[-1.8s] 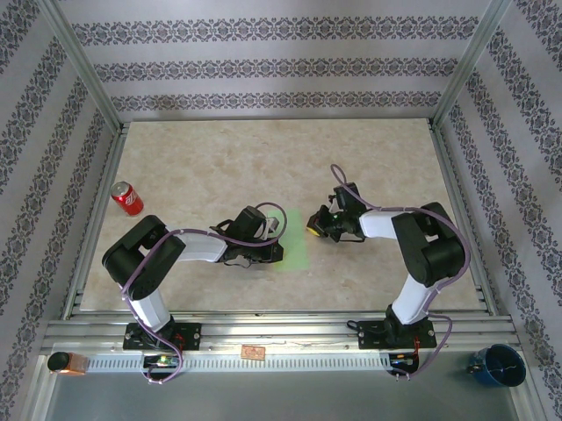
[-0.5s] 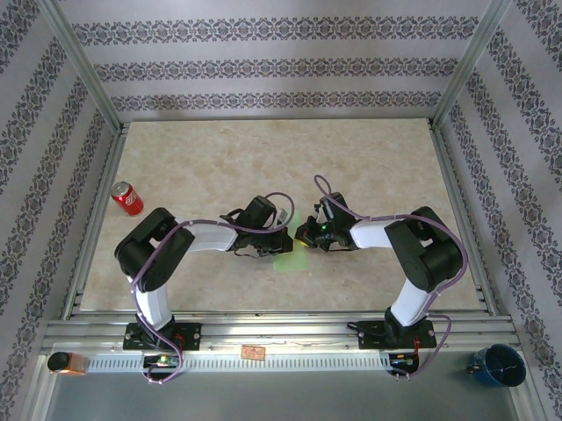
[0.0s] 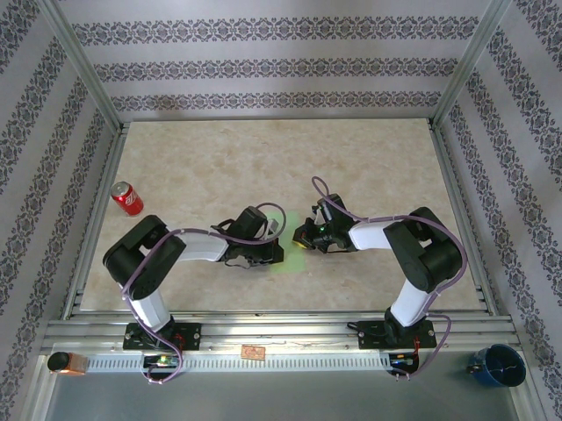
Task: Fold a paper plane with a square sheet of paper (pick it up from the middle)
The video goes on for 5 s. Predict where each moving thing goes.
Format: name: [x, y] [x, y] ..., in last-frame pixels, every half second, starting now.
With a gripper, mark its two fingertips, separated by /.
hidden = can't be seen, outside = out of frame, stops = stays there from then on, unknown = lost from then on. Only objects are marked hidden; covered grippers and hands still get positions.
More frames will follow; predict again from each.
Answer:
light green paper sheet: [286, 242] [286, 242] [287, 242] [287, 244] [287, 245] [286, 244] [286, 244] [286, 245] [289, 243] [294, 239] [309, 231]
robot's left gripper: [283, 260]/[283, 260] [269, 274]/[271, 273] [278, 252]/[279, 252] [280, 248]/[280, 248] [280, 250]/[280, 250] [280, 250]/[280, 250] [280, 250]/[281, 250] [280, 250]/[281, 250] [280, 250]/[280, 250] [277, 248]/[283, 247] [267, 236]/[277, 236]
robot's right gripper: [294, 240]/[294, 240] [294, 240]/[294, 240] [295, 240]/[295, 240] [301, 250]/[303, 251] [302, 266]/[306, 268] [298, 264]/[304, 268] [290, 251]/[298, 256] [293, 245]/[301, 251] [293, 241]/[297, 245] [296, 238]/[296, 239] [332, 206]/[333, 206]

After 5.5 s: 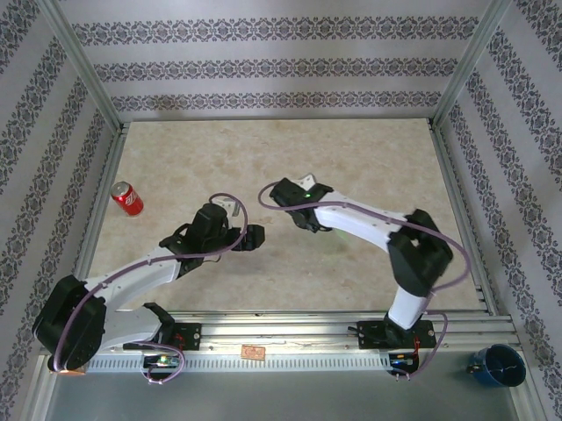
light green paper sheet: [330, 221] [303, 235] [300, 237] [297, 238] [293, 239] [289, 240] stops
robot's left gripper: [235, 229]/[261, 231] [220, 229]/[247, 230] [238, 236]/[261, 238] [264, 242]/[275, 241] [268, 244]/[279, 241] [267, 239]/[277, 235] [267, 240]/[277, 237] stops
robot's right gripper: [326, 207]/[326, 207] [290, 228]/[292, 227] [293, 228]/[300, 229] [312, 239]/[313, 240] [304, 244]/[305, 245] stops

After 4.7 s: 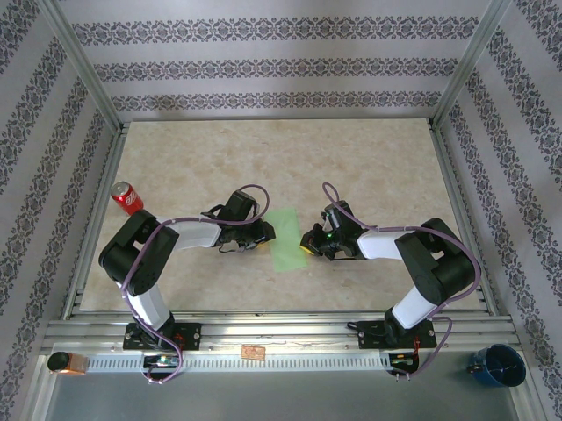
robot's right gripper: [301, 245]/[301, 246] [301, 245]/[302, 246] [301, 246]/[302, 246] [301, 246]/[302, 247] [301, 246]/[302, 247] [300, 245]/[303, 247] [296, 237]/[301, 238] [271, 277]/[277, 266] [273, 268]/[279, 257] [274, 263]/[277, 259] [278, 258]/[278, 258]

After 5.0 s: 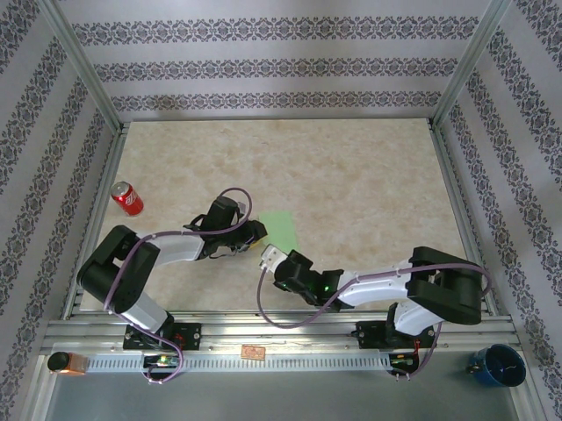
light green paper sheet: [279, 237] [273, 241] [270, 243] stops
robot's left gripper: [261, 238]/[266, 234] [258, 212]/[265, 208] [269, 220]/[274, 218] [267, 230]/[270, 229] [267, 230]/[270, 229] [267, 230]/[270, 229] [267, 230]/[270, 229] [267, 230]/[270, 229] [267, 230]/[270, 229] [267, 230]/[270, 228] [258, 219]/[264, 217]
robot's right gripper: [278, 258]/[278, 258] [268, 257]/[268, 257] [262, 256]/[263, 256] [266, 255]/[267, 254] [274, 253]/[274, 253] stops

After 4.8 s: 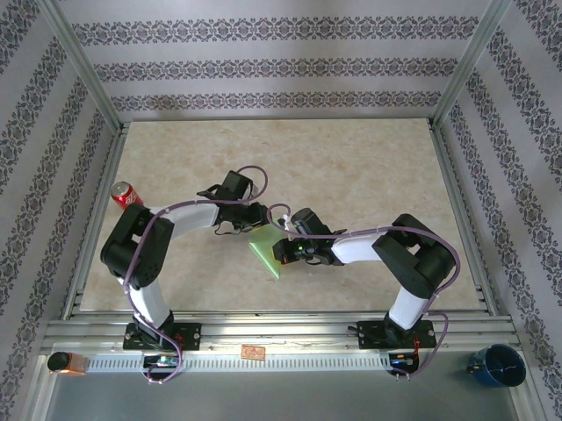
robot's left gripper: [262, 225]/[270, 222] [257, 233]/[257, 233] [263, 241]/[263, 241] [266, 245]/[266, 245] [262, 252]/[262, 252] stops
robot's right gripper: [274, 252]/[274, 252] [274, 252]/[274, 252] [274, 253]/[274, 252] [274, 252]/[274, 252] [274, 252]/[274, 252] [274, 252]/[282, 251] [267, 257]/[269, 258] [263, 265]/[264, 265] [266, 269]/[267, 269] [268, 272]/[270, 272] [277, 283]/[279, 283]

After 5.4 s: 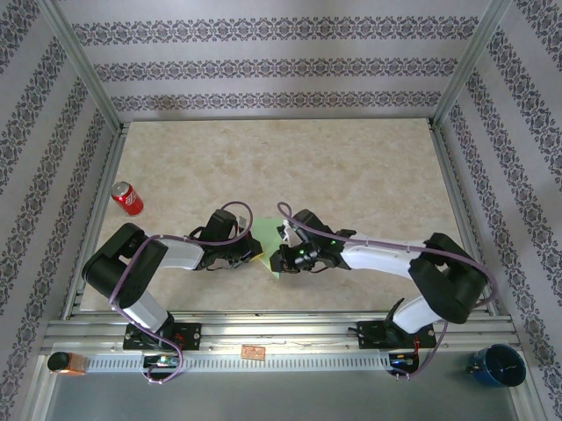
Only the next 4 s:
robot's left gripper: [263, 252]/[263, 252] [260, 252]/[261, 252] [259, 250]/[261, 248] [265, 259]/[265, 259] [264, 259]/[264, 259] [251, 250]/[251, 250] [242, 245]/[243, 245] [260, 250]/[260, 249] [258, 253]/[258, 253]

